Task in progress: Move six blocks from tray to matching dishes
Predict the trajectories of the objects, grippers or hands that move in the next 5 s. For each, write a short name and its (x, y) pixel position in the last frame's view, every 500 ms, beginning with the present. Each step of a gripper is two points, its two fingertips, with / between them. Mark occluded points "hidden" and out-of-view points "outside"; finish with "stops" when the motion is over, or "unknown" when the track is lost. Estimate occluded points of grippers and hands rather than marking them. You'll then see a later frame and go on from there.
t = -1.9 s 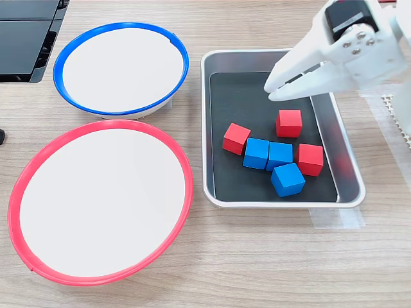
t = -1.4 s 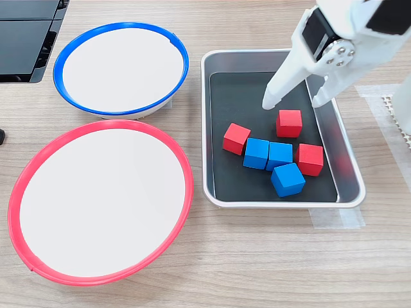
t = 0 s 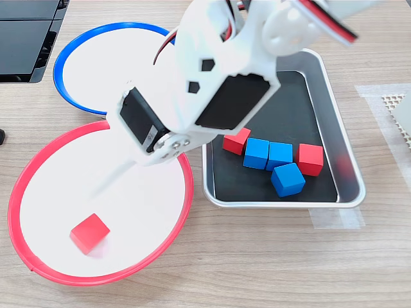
red block: (90, 234) (91, 221) (92, 214) (92, 214) (92, 214) (92, 214) (92, 214) (92, 214) (92, 214) (92, 214) (88, 218)
red block: (236, 139) (236, 139) (236, 139) (236, 139) (236, 139) (236, 139) (236, 139) (236, 139) (236, 128) (170, 157) (116, 183)
blue block: (288, 180) (288, 180) (288, 180) (256, 150) (175, 75) (122, 80) (112, 83) stops
blue block: (279, 157) (279, 157) (279, 157) (279, 154) (279, 149) stops
gripper: (145, 178)/(110, 189) (284, 131)/(283, 131) (300, 162)/(273, 169) (293, 180)/(278, 185) (185, 70)/(183, 70) (143, 68)/(115, 56) (241, 76)/(231, 79) (244, 124)/(229, 139) (246, 131)/(245, 132) (182, 147)/(180, 148) (167, 176)/(150, 184)

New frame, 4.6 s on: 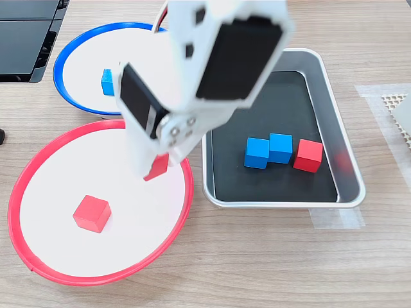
red block: (154, 164) (107, 188) stops
blue block: (257, 153) (257, 153) (257, 153) (256, 152) (243, 143) (187, 115) (131, 87) stops
blue block: (280, 148) (280, 148) (280, 148) (280, 148) (281, 148) (281, 148) (281, 148) (281, 148) (281, 148) (263, 133) (172, 57)
gripper: (167, 167)/(165, 168) (198, 152)/(195, 154) (278, 118)/(272, 128) (263, 140)/(256, 158) (258, 136)/(257, 138) (146, 66)/(144, 66) (183, 69)/(182, 68) (281, 126)/(259, 129) (287, 135)/(266, 142) (285, 146)/(272, 151) (184, 60)/(182, 59)

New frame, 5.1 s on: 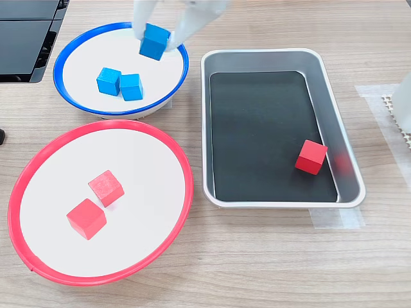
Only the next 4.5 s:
red block: (311, 157) (311, 157) (311, 157) (311, 156) (307, 150) (169, 173) (110, 220) (104, 230) stops
blue block: (154, 42) (124, 66) (123, 67) (123, 67) (123, 67) hidden (123, 67) stops
gripper: (161, 52)/(159, 51) (157, 55)/(141, 49) (285, 136)/(284, 136) (308, 127)/(299, 149) (310, 148)/(308, 155) (164, 158)/(162, 159) (151, 159)/(146, 161) (232, 50)/(232, 49) (273, 92)/(273, 92) (274, 90)/(274, 90)

